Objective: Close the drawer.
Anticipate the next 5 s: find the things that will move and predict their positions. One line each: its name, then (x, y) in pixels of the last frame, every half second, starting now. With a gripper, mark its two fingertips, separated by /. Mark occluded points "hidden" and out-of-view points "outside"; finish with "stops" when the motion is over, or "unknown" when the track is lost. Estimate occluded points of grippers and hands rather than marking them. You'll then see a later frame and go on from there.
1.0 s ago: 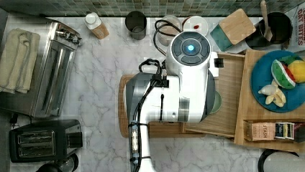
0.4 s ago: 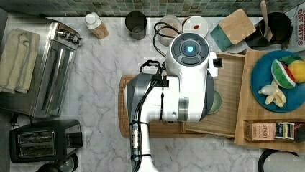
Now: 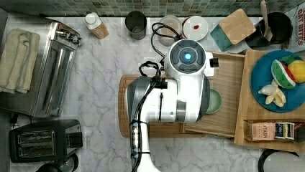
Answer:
wooden drawer with black handle: (212, 93) (212, 93) (212, 93) (212, 93) (212, 93) (212, 93) (212, 93) (217, 93) (227, 94) (242, 96) (257, 98)
small green bowl: (209, 101) (209, 101) (209, 101) (209, 101) (209, 101) (209, 101) (209, 101) (213, 102) (218, 102) hidden hidden
gripper: (177, 76)/(174, 73) (163, 79)/(159, 76) (148, 75)/(144, 74) (150, 85)/(146, 83) (156, 87)/(152, 86) (159, 88)/(155, 87) (160, 86)/(157, 86) (174, 87)/(170, 86) (184, 88)/(180, 87) (199, 90)/(195, 90) (221, 93)/(217, 93)

